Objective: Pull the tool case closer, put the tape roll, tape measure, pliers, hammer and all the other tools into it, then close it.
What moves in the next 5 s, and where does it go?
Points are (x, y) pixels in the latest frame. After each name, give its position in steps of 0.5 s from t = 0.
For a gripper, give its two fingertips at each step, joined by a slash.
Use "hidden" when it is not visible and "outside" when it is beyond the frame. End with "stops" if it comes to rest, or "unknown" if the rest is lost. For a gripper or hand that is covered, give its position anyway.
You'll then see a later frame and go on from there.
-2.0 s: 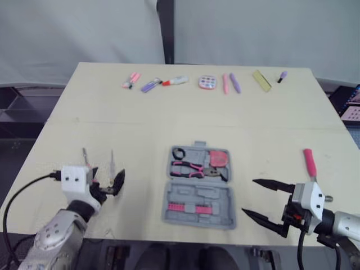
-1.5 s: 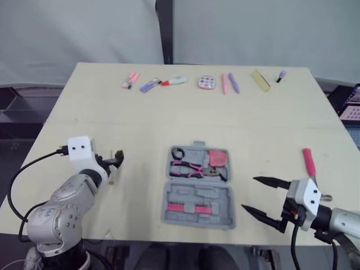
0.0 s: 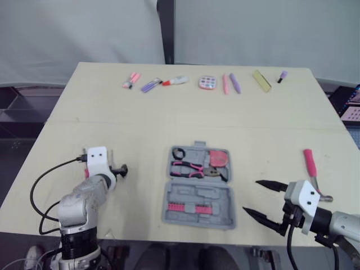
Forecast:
clear tester screwdriver: (111, 168) (111, 167) (114, 165) (127, 165) (150, 170) (173, 174) (188, 179) (193, 185) (196, 187) (196, 187) (195, 184)
left gripper: (98, 168)/(124, 167) (103, 167)/(120, 167) (113, 165)/(116, 165) (127, 165)/(130, 167) (149, 169)/(151, 172) (172, 174)/(173, 177) (187, 179)/(188, 182) (192, 183)/(192, 187) (193, 185)/(193, 188) (194, 185)/(194, 191) (195, 180)/(195, 195)
right gripper: (255, 182)/(242, 207) (255, 182)/(242, 207) (255, 182)/(243, 207) (255, 180)/(242, 207) (251, 180)/(240, 207) (248, 180)/(237, 207) stops

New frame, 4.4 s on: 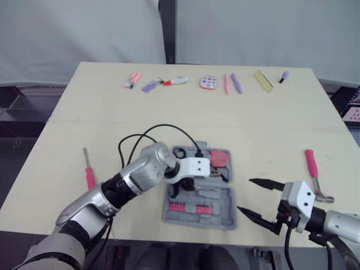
left gripper: (194, 186)/(194, 189) (195, 180)/(195, 199) (199, 178)/(199, 181) (196, 178)/(196, 181) (194, 179)/(194, 181) (194, 180)/(194, 183) (196, 181)/(196, 184) (198, 183)/(197, 185) (198, 186)/(197, 188) (198, 179)/(198, 182) (176, 167)/(180, 177)

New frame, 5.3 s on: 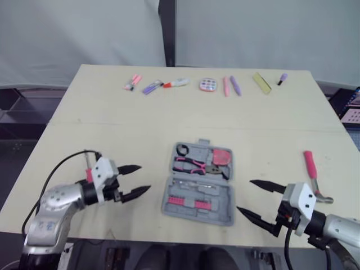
left gripper: (142, 167)/(151, 186) (130, 186)/(143, 207) (129, 187)/(144, 208) (146, 180)/(158, 206) (151, 179)/(161, 205) (153, 180)/(162, 207) (154, 180)/(162, 210) (155, 181)/(163, 211) stops
right gripper: (249, 181)/(236, 206) (249, 194)/(236, 219) (249, 194)/(236, 219) (253, 193)/(238, 217) (294, 172)/(271, 189) (305, 168)/(293, 177) (314, 166)/(311, 169) (312, 173)/(309, 177) (312, 180)/(310, 185) (312, 185)/(310, 190) (317, 188)/(316, 192)

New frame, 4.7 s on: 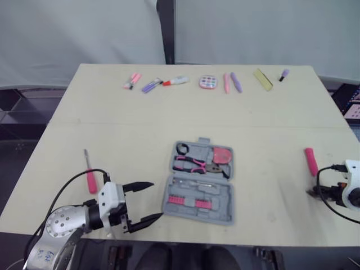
pink-handled hammer: (313, 176) (317, 177) (291, 163) (247, 182) (211, 197) (203, 195) (195, 193) (189, 192) (189, 192) (191, 193) (192, 193)
left gripper: (155, 184)/(164, 213) (155, 184)/(164, 213) (142, 177)/(152, 204) (141, 183)/(149, 211) (139, 189)/(147, 217) (137, 189)/(146, 217) (135, 190)/(145, 217) (134, 191)/(144, 217) (134, 190)/(144, 217) (135, 188)/(145, 215) (137, 187)/(146, 213)
right gripper: (314, 187)/(313, 192) (319, 188)/(318, 192) (301, 178)/(301, 182) (265, 189)/(265, 193) (233, 197)/(233, 201) (223, 194)/(223, 198) (213, 192)/(213, 196) (207, 190)/(207, 195) (206, 189)/(206, 195) (203, 182)/(201, 193) (193, 185)/(191, 188)

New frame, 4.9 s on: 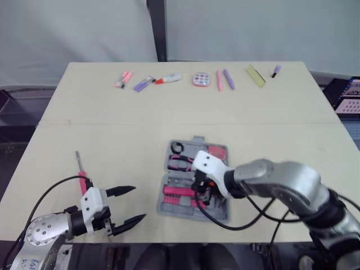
right gripper: (193, 185)/(191, 188) (193, 185)/(192, 188) (193, 186)/(193, 189) (191, 188)/(191, 190) (191, 189)/(191, 191) (192, 190)/(192, 192) (191, 190)/(191, 192) (191, 191)/(191, 193) (203, 195)/(203, 197) (217, 199)/(217, 201) (232, 203)/(232, 205)

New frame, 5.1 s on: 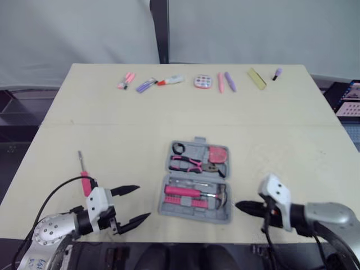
left gripper: (141, 187)/(151, 213) (138, 187)/(151, 210) (135, 187)/(151, 207) (109, 181)/(130, 191) (84, 176)/(109, 175) (68, 173)/(96, 166) (69, 174)/(96, 170) (71, 174)/(97, 171) (78, 174)/(105, 169) (83, 172)/(101, 168) (88, 170)/(97, 169)
right gripper: (235, 204)/(235, 206) (242, 206)/(236, 218) (248, 208)/(237, 230) (250, 202)/(239, 225) (251, 195)/(242, 220) (250, 190)/(242, 216) (246, 185)/(238, 212) (245, 184)/(237, 212) (246, 188)/(238, 216) stops

